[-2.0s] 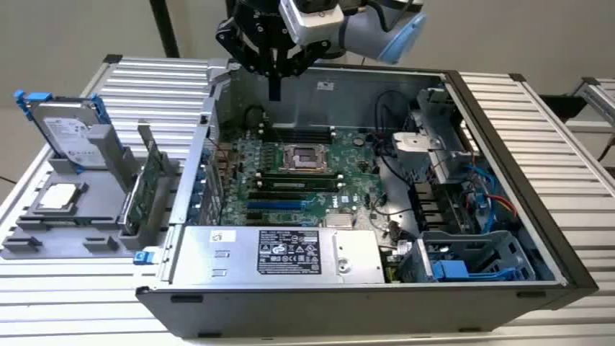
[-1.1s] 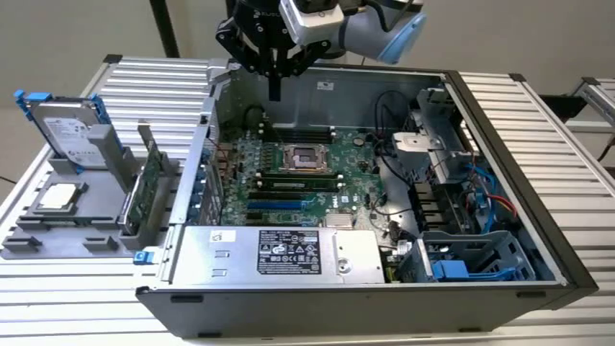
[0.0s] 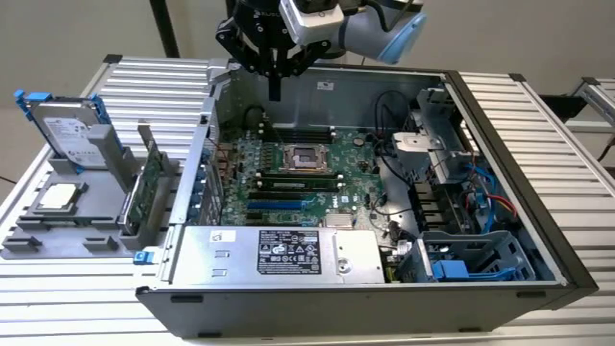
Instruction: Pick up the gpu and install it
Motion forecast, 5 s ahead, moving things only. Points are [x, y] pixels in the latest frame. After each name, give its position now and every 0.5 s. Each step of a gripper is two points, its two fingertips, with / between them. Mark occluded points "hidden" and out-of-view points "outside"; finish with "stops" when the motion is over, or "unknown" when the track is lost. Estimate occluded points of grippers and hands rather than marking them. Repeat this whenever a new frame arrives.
gripper: [275, 97]/[275, 97] [308, 90]/[242, 87] [308, 90]/[242, 87] [308, 90]/[242, 87] [308, 90]/[242, 87] [308, 90]/[242, 87] [307, 91]/[242, 88] [307, 91]/[241, 88] [307, 91]/[241, 88] [274, 98]/[274, 98] [273, 98]/[273, 98]

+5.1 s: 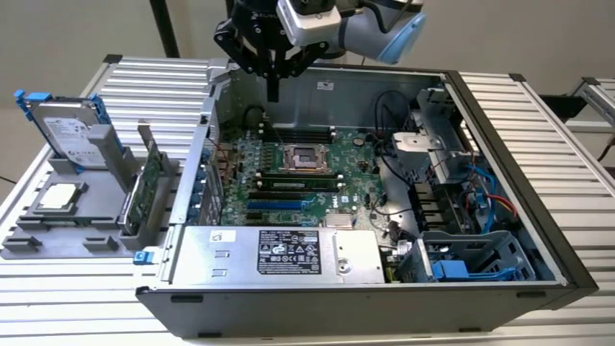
gripper: [273, 98]/[273, 98] [273, 98]/[273, 98] [272, 98]/[272, 98] [270, 97]/[270, 97] [268, 97]/[268, 97] [266, 97]/[266, 97] [264, 97]/[264, 97] [262, 97]/[262, 97] [260, 97]/[260, 97] stops

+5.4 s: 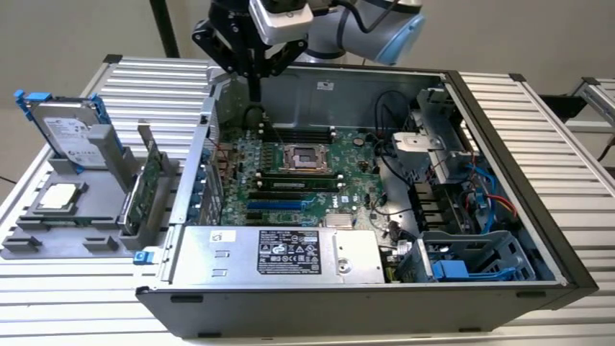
gripper: [255, 97]/[255, 97] [254, 97]/[254, 97] [251, 97]/[251, 97] [249, 97]/[249, 97] [248, 97]/[248, 97] stops

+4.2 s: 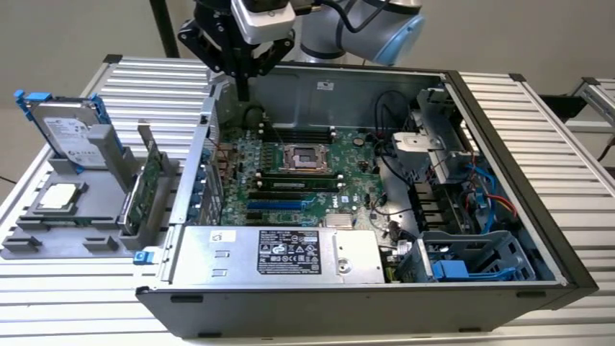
gripper: [244, 97]/[244, 97] [243, 97]/[243, 97] [243, 97]/[243, 97] [241, 97]/[241, 97] [238, 97]/[238, 97] [235, 99]/[235, 99] [232, 99]/[232, 99] [230, 99]/[230, 99] [228, 99]/[228, 99] stops

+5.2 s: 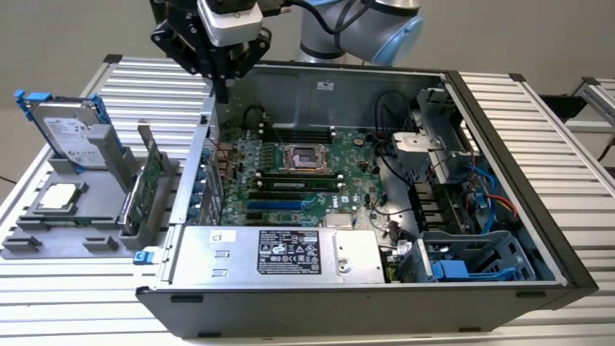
gripper: [223, 99]/[223, 99] [221, 99]/[221, 99] [219, 99]/[219, 99] [217, 99]/[217, 99] [215, 99]/[215, 99] [213, 99]/[213, 99] [211, 99]/[211, 99] [209, 99]/[209, 99] [207, 99]/[207, 99] [203, 100]/[203, 100] [199, 100]/[199, 100]

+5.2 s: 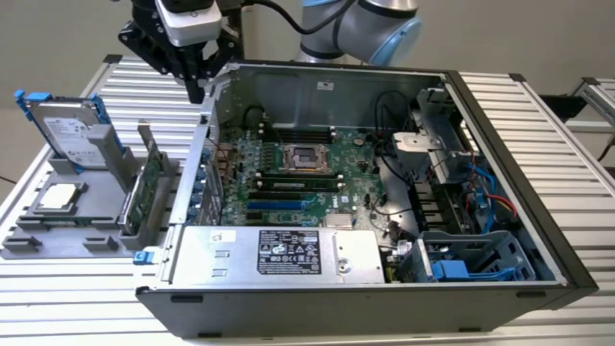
gripper: [197, 100]/[197, 100] [193, 100]/[193, 100] [189, 100]/[189, 100] [185, 100]/[185, 100] [179, 101]/[179, 101] [174, 102]/[174, 102] [169, 103]/[169, 103] [164, 105]/[164, 105] [158, 106]/[158, 106] [152, 108]/[152, 108] [146, 109]/[146, 109]

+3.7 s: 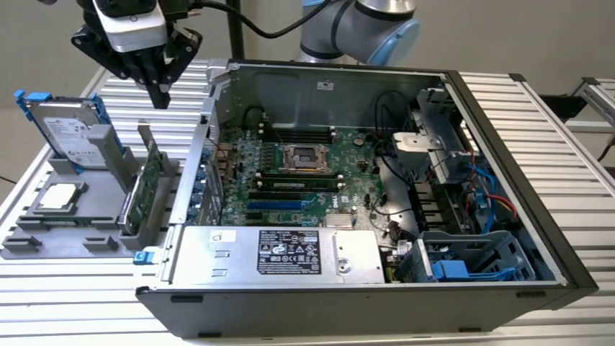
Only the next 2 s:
gripper: [162, 105]/[162, 105] [156, 107]/[156, 107] [150, 108]/[150, 108] [143, 110]/[143, 110] [137, 111]/[137, 111]

